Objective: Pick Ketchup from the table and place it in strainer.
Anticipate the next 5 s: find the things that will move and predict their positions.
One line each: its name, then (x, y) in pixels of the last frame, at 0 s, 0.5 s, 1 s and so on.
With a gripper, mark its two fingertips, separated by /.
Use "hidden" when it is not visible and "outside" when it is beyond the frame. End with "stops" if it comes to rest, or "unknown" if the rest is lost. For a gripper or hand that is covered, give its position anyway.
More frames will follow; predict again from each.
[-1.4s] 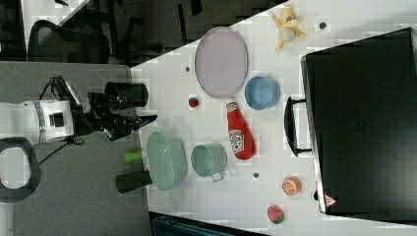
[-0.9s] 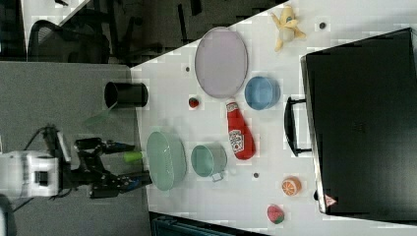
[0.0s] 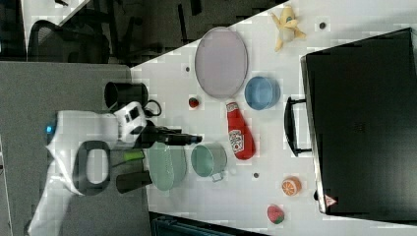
red ketchup bottle: (240, 132) (240, 132) (240, 132) (239, 133) (237, 135) (236, 137) (210, 137) (169, 132) (156, 142) (151, 155) (153, 159)
robot gripper: (201, 139)/(185, 133) (215, 136)/(204, 135) (232, 137)/(223, 136) (242, 139)/(235, 138) (244, 142)/(236, 140) (246, 145)/(237, 142) (222, 146)/(213, 143) (181, 143)/(172, 141) (167, 152)/(159, 150) (160, 164)/(154, 162) (159, 168)/(153, 166)

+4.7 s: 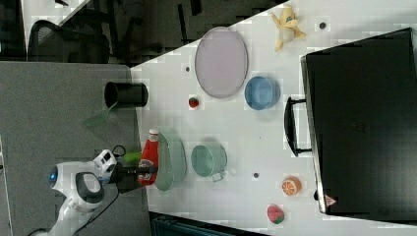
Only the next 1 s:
red ketchup bottle: (149, 160) (157, 159) (164, 157)

